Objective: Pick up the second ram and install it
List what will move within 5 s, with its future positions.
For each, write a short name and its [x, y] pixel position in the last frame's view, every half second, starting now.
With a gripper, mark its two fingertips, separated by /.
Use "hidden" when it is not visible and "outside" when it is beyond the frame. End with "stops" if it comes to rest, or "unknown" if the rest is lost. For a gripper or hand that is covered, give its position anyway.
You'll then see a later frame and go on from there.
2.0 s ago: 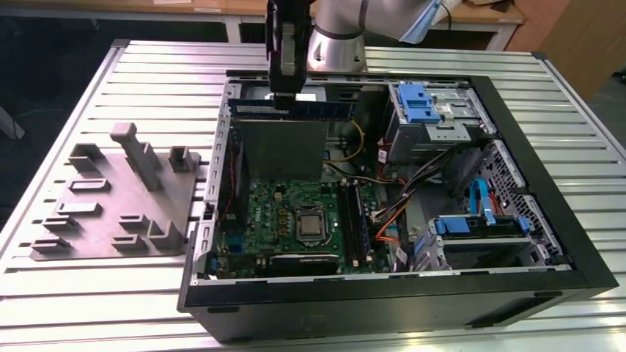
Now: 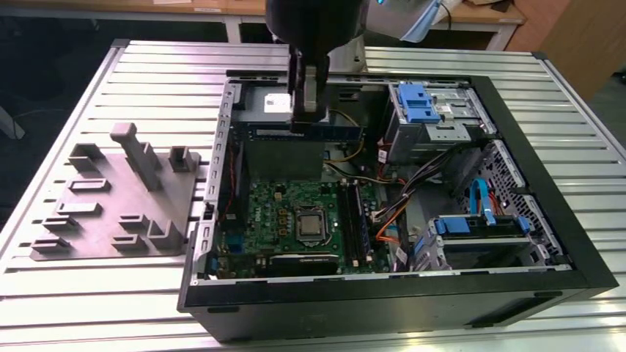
blue RAM stick: [304, 132] [308, 138] [312, 143] [315, 149] [314, 154] [314, 158] [313, 163] [313, 166] stops
gripper: [301, 137]/[301, 138] [306, 142]/[307, 143] [309, 147]/[309, 148] [309, 152]/[309, 153] [309, 157]/[309, 159] [309, 162]/[309, 163] [309, 166]/[309, 168] [309, 171]/[309, 172] stops

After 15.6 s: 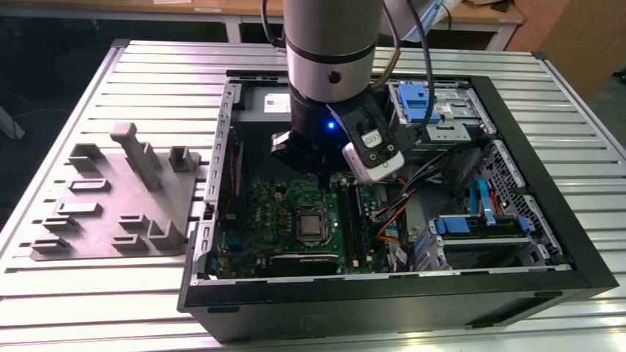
blue RAM stick: [324, 183] [326, 186] [331, 187] [339, 189] [343, 191] [346, 194] [349, 196] [352, 198] [354, 199] stops
gripper: [327, 188]/[325, 189] [328, 191]/[327, 191] [333, 192]/[332, 192] [341, 192]/[339, 192] [346, 193]/[345, 193] [350, 194]/[349, 194] [351, 196]/[350, 196] [352, 197]/[351, 197] stops

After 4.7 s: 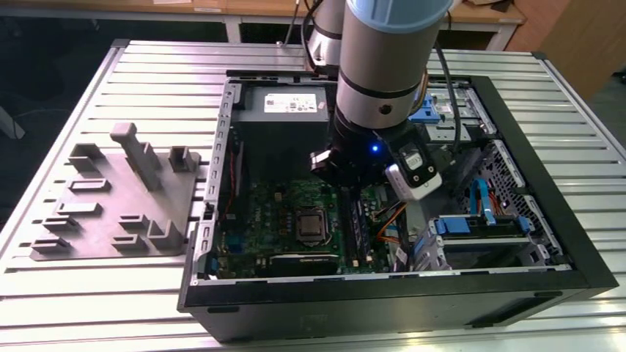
blue RAM stick: [356, 201] [355, 203] [355, 205] [354, 206] [354, 208] [354, 210] stops

